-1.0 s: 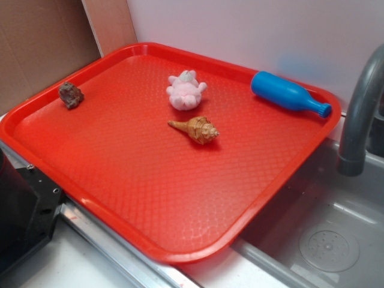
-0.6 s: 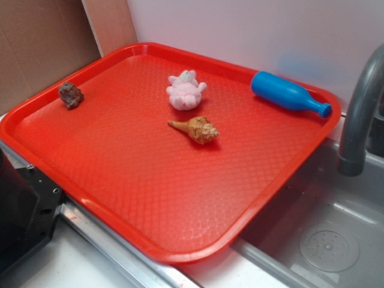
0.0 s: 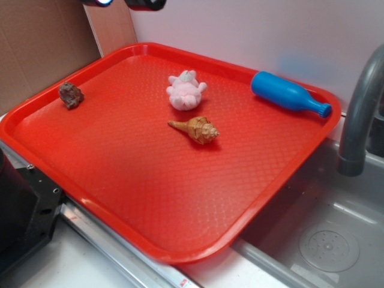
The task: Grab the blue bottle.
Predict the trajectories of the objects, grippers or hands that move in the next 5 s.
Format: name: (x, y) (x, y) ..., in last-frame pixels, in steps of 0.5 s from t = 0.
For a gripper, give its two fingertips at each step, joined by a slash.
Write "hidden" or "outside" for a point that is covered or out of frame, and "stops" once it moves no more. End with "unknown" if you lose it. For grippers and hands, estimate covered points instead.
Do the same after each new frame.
blue plastic bottle: (287, 94) (287, 94) (287, 94) (287, 94) (287, 94) (286, 95) (251, 97) (221, 88) (230, 88) (218, 92) (219, 88)
pink plush bunny: (185, 91) (185, 91) (185, 91) (185, 91) (185, 91) (185, 91) (185, 91) (185, 91) (185, 91) (178, 96) (149, 113)
tan spiral seashell: (197, 130) (197, 130) (197, 130) (197, 130) (197, 130) (197, 130) (197, 130) (197, 130) (197, 130) (197, 130) (170, 145)
robot's right gripper: (112, 5)/(153, 5) (113, 4)/(155, 4) (189, 41)/(239, 35) (228, 52)/(276, 51) (250, 64)/(297, 64) (257, 81)/(303, 82) (230, 112)/(261, 114) (217, 58)/(256, 61) (219, 59)/(256, 69) (211, 74)/(248, 82) (167, 116)/(185, 121)

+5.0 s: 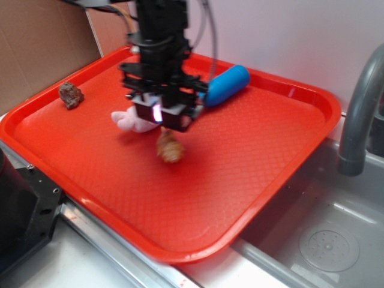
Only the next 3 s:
blue plastic bottle: (219, 88) (219, 88) (219, 88) (219, 88) (213, 83) (197, 70) (181, 57)
tan spiral seashell: (170, 145) (148, 150) (144, 151) stops
robot's right gripper: (167, 116)/(185, 121) (134, 82)/(168, 92) (139, 49)/(180, 60) (158, 51)/(197, 62) (192, 75)/(227, 85) (206, 92)/(233, 102) (174, 62)/(202, 68)

